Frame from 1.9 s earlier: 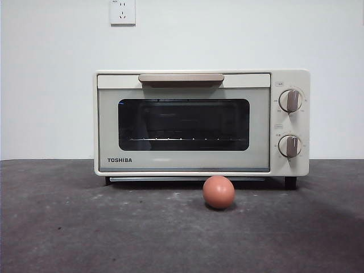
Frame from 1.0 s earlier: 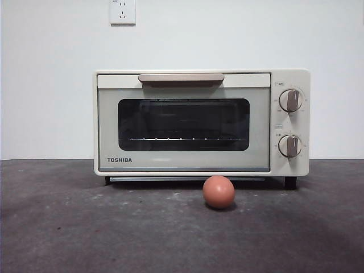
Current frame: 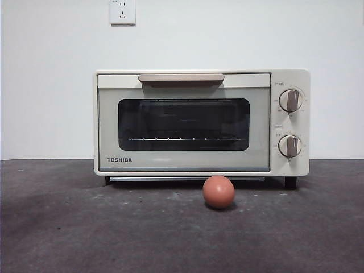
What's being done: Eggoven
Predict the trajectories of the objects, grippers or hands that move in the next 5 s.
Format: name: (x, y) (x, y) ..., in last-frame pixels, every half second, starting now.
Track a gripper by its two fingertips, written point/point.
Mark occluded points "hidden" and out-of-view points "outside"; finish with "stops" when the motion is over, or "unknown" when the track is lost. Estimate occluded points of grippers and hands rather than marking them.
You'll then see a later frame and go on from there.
brown egg: (219, 192) (219, 192) (219, 192) (219, 192) (219, 192) (221, 193) (228, 120) (274, 36) hidden hidden hidden
toaster oven door with window: (184, 122) (184, 122) (184, 122) (184, 122) (184, 122) (184, 122) (184, 122) (184, 122) (184, 122) (184, 122) (183, 133)
left gripper: outside outside outside outside outside outside (75, 26)/(78, 22) (123, 40)/(126, 36) (160, 64)/(163, 60) (170, 77)/(174, 73) (184, 69)/(188, 65)
right gripper: outside outside (272, 52)/(305, 81) (211, 122)/(249, 137) (199, 182)/(239, 186) (202, 202)/(235, 202) (208, 129)/(244, 127) outside outside outside outside

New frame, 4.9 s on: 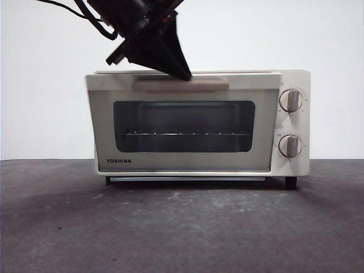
brown egg: hidden hidden (257, 39) (221, 88) (216, 129) (218, 133) (216, 134) (216, 134) (216, 134) (216, 133) (214, 121)
toaster oven door with window: (184, 123) (182, 169) (181, 183) (181, 184) (181, 184) (181, 184) (181, 184) (181, 184) (181, 184) (181, 183) (184, 129)
left gripper: (187, 80)/(191, 76) (171, 24)/(175, 20) outside (30, 59)/(34, 53) (23, 51)/(28, 46) (23, 51)/(28, 46) (23, 51)/(28, 46) (36, 60)/(40, 55) (53, 167)/(57, 163) (79, 202)/(82, 197) (106, 138)/(108, 134)
right gripper: outside outside (234, 43)/(264, 55) (201, 91)/(232, 99) (198, 134)/(226, 136) (201, 138)/(229, 140) (196, 134)/(229, 137) (211, 74)/(242, 82) outside outside outside

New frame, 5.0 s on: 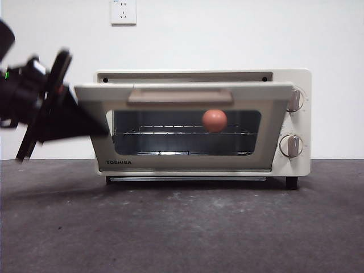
brown egg: (214, 121) (213, 128) stops
left gripper: (107, 136)/(109, 132) (104, 114)/(105, 110) (69, 76)/(71, 71) (47, 53)/(51, 48) outside outside outside outside outside outside outside

